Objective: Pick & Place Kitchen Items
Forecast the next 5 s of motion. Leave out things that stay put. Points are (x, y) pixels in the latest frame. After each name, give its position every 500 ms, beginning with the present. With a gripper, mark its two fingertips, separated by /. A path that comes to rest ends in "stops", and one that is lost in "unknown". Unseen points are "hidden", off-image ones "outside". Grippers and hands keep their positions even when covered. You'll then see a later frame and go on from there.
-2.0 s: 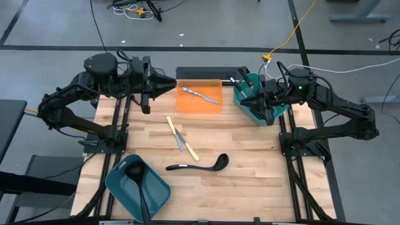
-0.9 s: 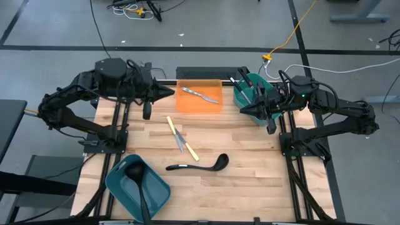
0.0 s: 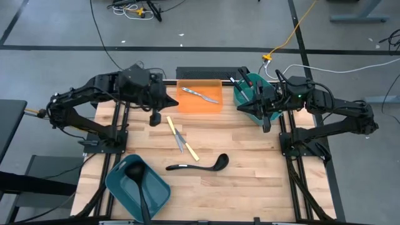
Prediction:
robot's left gripper: (178, 104)/(178, 104) (180, 107)/(180, 107) (185, 111)/(185, 111) (180, 118)/(180, 118) (173, 125)/(173, 125) (173, 127)/(173, 127) (173, 124)/(173, 124) (172, 124)/(172, 125) (173, 128)/(172, 129) stops

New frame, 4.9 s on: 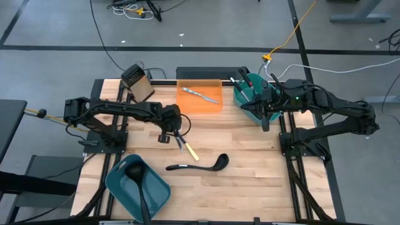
robot's left gripper: (175, 128)/(175, 128) (175, 126)/(174, 130) (170, 125)/(168, 133) (169, 122)/(166, 131) (169, 116)/(167, 125) (171, 120)/(168, 129) (170, 120)/(166, 129) (170, 120)/(166, 128) (174, 121)/(168, 128) stops

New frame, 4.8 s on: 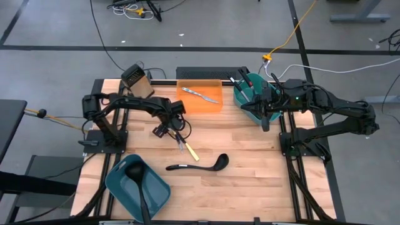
robot's left gripper: (174, 123)/(169, 130) (174, 124)/(168, 130) (173, 124)/(169, 129) (173, 125)/(169, 129) (172, 126)/(170, 129) (172, 127)/(170, 129) (171, 128)/(169, 130) (170, 131)/(168, 133) (166, 134)/(164, 136) (168, 133)/(166, 135) (169, 131)/(167, 133)

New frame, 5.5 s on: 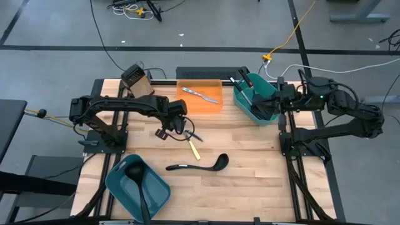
yellow-handled knife: (186, 131) (188, 118) (190, 105) (192, 95) (196, 89) (201, 89) (202, 88) (202, 89) (201, 94) stops
robot's left gripper: (178, 124)/(176, 127) (181, 113)/(180, 116) (181, 104)/(180, 106) (184, 94)/(184, 97) (186, 92)/(187, 95) (191, 93)/(192, 96) (193, 94)/(194, 96) (192, 94)/(193, 97) (191, 102)/(192, 104) stops

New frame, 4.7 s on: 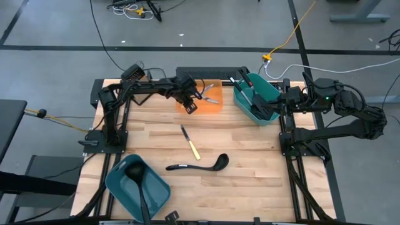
robot's left gripper: (190, 101)/(191, 103) (189, 101)/(190, 103) (189, 100)/(191, 103) (188, 100)/(191, 104) (191, 96)/(193, 101) (191, 97)/(194, 102) (201, 115)/(201, 120) (202, 125)/(202, 130) (197, 129)/(196, 135) (196, 133)/(194, 139) (191, 141)/(190, 147)

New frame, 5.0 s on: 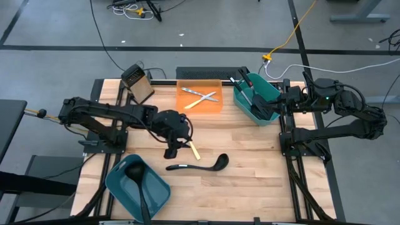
robot's left gripper: (191, 141)/(190, 147) (189, 150)/(187, 157) (189, 152)/(187, 159) (187, 150)/(186, 158) (186, 148)/(184, 159) (188, 155)/(186, 165) (190, 159)/(189, 169) stops

